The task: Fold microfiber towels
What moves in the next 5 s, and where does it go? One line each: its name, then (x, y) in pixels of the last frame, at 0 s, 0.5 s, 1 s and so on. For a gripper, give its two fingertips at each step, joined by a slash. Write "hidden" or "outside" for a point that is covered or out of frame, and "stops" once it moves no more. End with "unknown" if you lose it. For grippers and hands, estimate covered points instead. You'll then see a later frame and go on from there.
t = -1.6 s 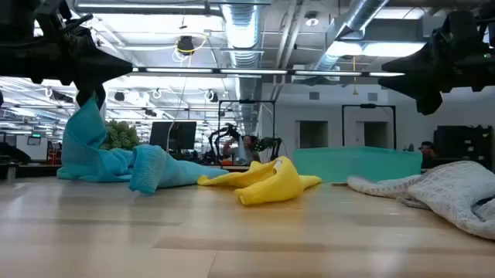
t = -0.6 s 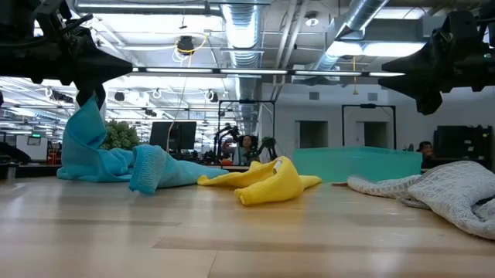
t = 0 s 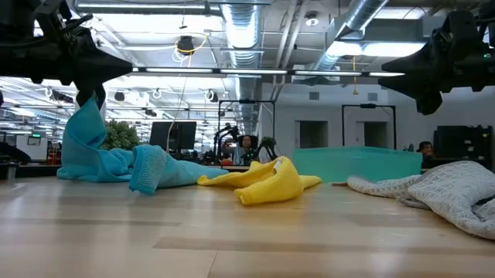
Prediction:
blue microfiber towel: (169, 170) (169, 170) (169, 170) (169, 170) (169, 170) (169, 170) (169, 170) (159, 169) (148, 169) (138, 168) (138, 168)
robot's left gripper: (132, 70)/(132, 69) (136, 72)/(136, 71) (137, 67)/(137, 65) (139, 50)/(137, 39) (158, 43)/(157, 26) (197, 123)/(201, 117) (216, 167)/(218, 171) (197, 180)/(199, 184) (197, 173)/(198, 176) (191, 177)/(191, 181) (199, 175)/(199, 175)
robot's right gripper: (381, 69)/(378, 83) (381, 57)/(378, 75) (382, 36)/(378, 56) (344, 45)/(345, 60) (321, 51)/(323, 62) (324, 52)/(326, 63) (327, 56)/(329, 66) (328, 56)/(329, 66) (329, 59)/(330, 69) (329, 58)/(330, 69) (310, 75)/(313, 83)

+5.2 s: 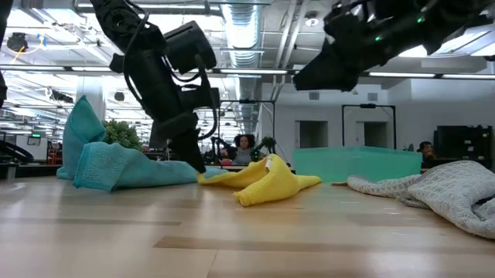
yellow microfiber towel: (264, 181) (264, 180) (263, 179) (263, 178) (263, 177) (264, 174) (265, 173) (270, 169) (262, 158) stops
robot's left gripper: (205, 171)/(205, 171) (217, 159)/(217, 159) (213, 160)/(213, 160) (228, 145)/(228, 145) (232, 140)/(232, 140) (243, 127)/(243, 127) (244, 125)/(244, 125) (224, 100)/(225, 100) (228, 106)/(231, 102) (235, 134)/(239, 127) (234, 140)/(240, 129)
robot's right gripper: (292, 81)/(295, 88) (248, 102)/(250, 104) (235, 136)/(235, 132) (232, 139)/(231, 134) (234, 140)/(231, 136) (239, 148)/(236, 143) (236, 145)/(234, 142) (246, 133)/(246, 132) (266, 106)/(266, 106) (267, 109)/(267, 109) (268, 110)/(268, 110)

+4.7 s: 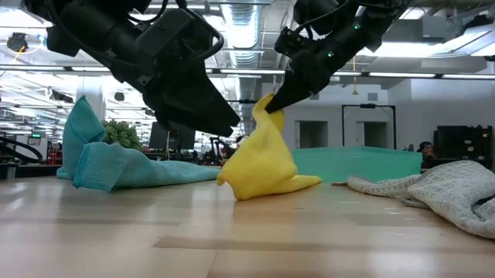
yellow microfiber towel: (262, 159) (262, 158) (262, 158) (260, 153) (251, 124) (248, 80) (249, 80) (250, 80) (247, 89) (253, 129) (264, 149)
robot's left gripper: (231, 133)/(237, 123) (233, 158)/(240, 146) (235, 179)/(243, 170) (241, 176)/(242, 175) (202, 111)/(202, 110) outside outside (185, 3)/(185, 3) (143, 36)/(143, 36) (95, 95)/(95, 95) (175, 118)/(175, 118)
robot's right gripper: (268, 110)/(268, 110) (268, 110)/(268, 110) (266, 108)/(266, 108) (266, 108)/(266, 108) (282, 50)/(282, 50) outside outside outside (329, 13)/(329, 13) (368, 67)/(368, 68) (351, 112)/(352, 112)

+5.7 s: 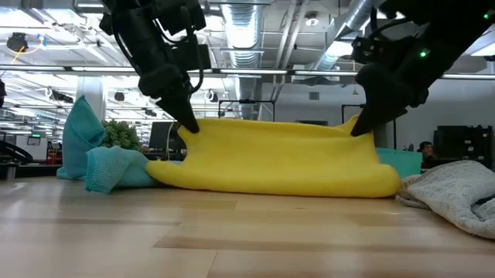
yellow microfiber towel: (277, 159) (270, 166) (263, 173) (263, 173) (263, 173) (263, 173) (263, 173) (264, 173) (265, 175) stops
robot's left gripper: (196, 132)/(196, 132) (195, 133)/(195, 133) (198, 131)/(196, 133) (199, 131)/(197, 133) (199, 131)/(197, 133) (199, 131)/(197, 133) (198, 131)/(197, 133) (198, 131)/(197, 133) (200, 130)/(199, 132) (186, 130)/(177, 130) (180, 141)/(164, 147)
robot's right gripper: (354, 134)/(355, 133) (356, 150)/(359, 149) (348, 146)/(350, 145) (329, 154)/(336, 154) (337, 166)/(343, 165) (328, 168)/(334, 167) (329, 171)/(332, 169) (328, 156)/(328, 156) (345, 158)/(346, 158) (341, 121)/(344, 123) (357, 167)/(352, 161)

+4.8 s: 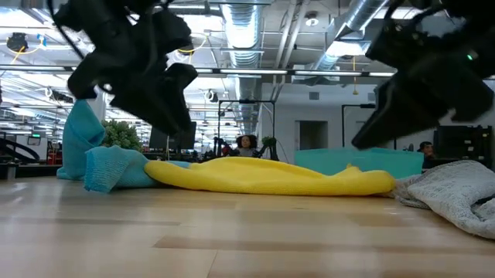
yellow microfiber towel: (268, 177) (268, 177) (268, 178) (270, 179) (273, 179) (276, 180) (277, 180) (277, 179) (282, 173) (286, 167) (290, 165)
blue microfiber towel: (136, 169) (132, 170) (128, 171) (131, 172) (140, 174) (143, 175) (143, 175) (143, 175) (159, 167) (175, 159) (193, 151)
robot's left gripper: (190, 131)/(176, 135) (173, 149)/(158, 157) (160, 163)/(141, 173) (171, 177)/(155, 190) (164, 179)/(160, 182) (165, 177)/(164, 178) (165, 177)/(165, 178) (165, 177)/(165, 178) (174, 168)/(174, 168) (188, 149)/(188, 150) (205, 150)/(205, 150)
robot's right gripper: (356, 146)/(352, 143) (358, 175)/(353, 168) (363, 200)/(358, 189) (362, 198)/(357, 188) (362, 196)/(360, 191) (362, 160)/(359, 158) (378, 167)/(366, 159) (373, 201)/(366, 190) (372, 165)/(371, 165) (356, 139)/(356, 139) (355, 148)/(356, 147)

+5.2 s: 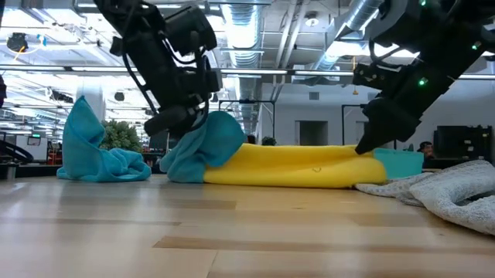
yellow microfiber towel: (292, 165) (296, 168) (300, 171) (302, 172) (302, 172) (305, 174) (308, 175) stops
blue microfiber towel: (200, 148) (197, 161) (194, 175) (194, 175) (194, 175) (189, 175) (183, 175) stops
grey knitted towel: (449, 194) (449, 194) (449, 194) (449, 194) (449, 194) (463, 192) (476, 189) stops
robot's left gripper: (209, 151)/(208, 151) (217, 147)/(216, 149) (211, 148)/(210, 153) (230, 124)/(230, 126) (225, 133)/(223, 135) (197, 162)/(193, 165) (196, 139)/(195, 142) (199, 90)/(196, 88) (204, 89)/(201, 87) (208, 116)/(204, 115) (225, 97)/(222, 94)
robot's right gripper: (358, 150)/(358, 150) (362, 157)/(364, 156) (364, 162)/(369, 158) (363, 152)/(370, 148) (395, 134)/(399, 139) outside (417, 107)/(421, 106) (383, 164)/(388, 162) (355, 140)/(360, 143) (378, 182)/(381, 180) (325, 140)/(327, 143)

